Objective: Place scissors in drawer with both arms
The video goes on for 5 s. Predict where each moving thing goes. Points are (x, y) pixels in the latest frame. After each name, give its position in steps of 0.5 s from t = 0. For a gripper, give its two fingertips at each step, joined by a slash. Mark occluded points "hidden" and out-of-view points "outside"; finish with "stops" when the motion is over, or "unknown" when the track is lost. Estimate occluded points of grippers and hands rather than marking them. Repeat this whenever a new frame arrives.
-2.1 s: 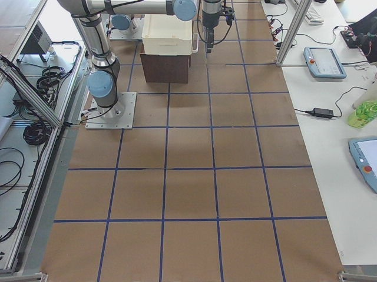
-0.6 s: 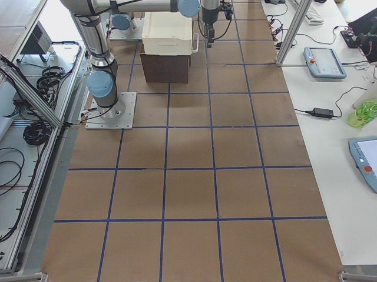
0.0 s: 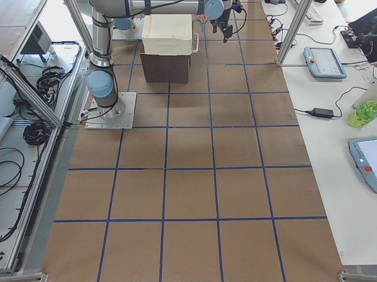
wooden drawer with white handle: (173, 49) (173, 49) (173, 49) (173, 49) (173, 49) (173, 49) (173, 49) (173, 49) (173, 49) (177, 49) (181, 49)
right gripper: (225, 42)/(214, 33) (214, 43)/(208, 35) (203, 44)/(201, 36) (197, 45)/(197, 37) (195, 45)/(195, 38) (194, 46)/(194, 38) (193, 46)/(193, 39) (193, 45)/(193, 40) (194, 45)/(194, 41) (198, 45)/(198, 41) (202, 45)/(202, 41)

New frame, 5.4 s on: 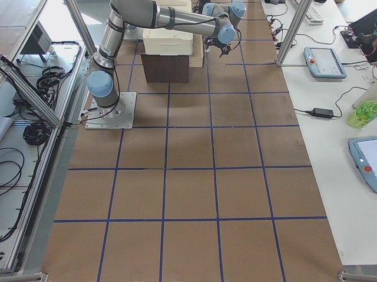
wooden drawer with white handle: (184, 49) (189, 49) (194, 49) (199, 49) (202, 49) (204, 50) stops
right gripper: (206, 45)/(206, 41) (211, 45)/(211, 41) (216, 45)/(216, 41) (220, 45)/(220, 41) (222, 45)/(222, 42) (225, 46)/(225, 42) (227, 46)/(226, 41) (228, 45)/(227, 37) (230, 46)/(226, 37) (232, 48)/(223, 38) (230, 51)/(221, 40)
left gripper: (200, 17)/(205, 17) (201, 18)/(205, 18) (202, 18)/(205, 18) (203, 18)/(206, 18) (205, 15)/(207, 15) (206, 12)/(209, 12) (208, 9)/(211, 9) (211, 6)/(213, 6) (212, 8)/(214, 8) (213, 12)/(215, 12) (212, 18)/(215, 18)

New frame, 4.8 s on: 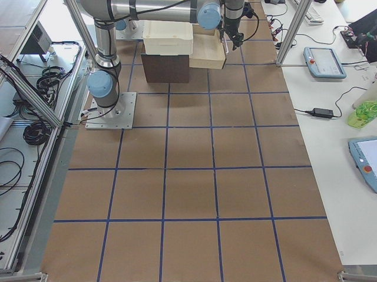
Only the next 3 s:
orange-handled scissors: hidden hidden hidden (210, 36) (210, 39) (210, 42) (210, 45)
right gripper: (234, 49)/(222, 39) (224, 54)/(218, 43) (220, 55)/(216, 45) (216, 55)/(214, 47) stops
left gripper: (213, 14)/(216, 14) (211, 25)/(213, 25) (209, 31)/(212, 31) (207, 37)/(210, 37) (207, 38)/(211, 38) stops

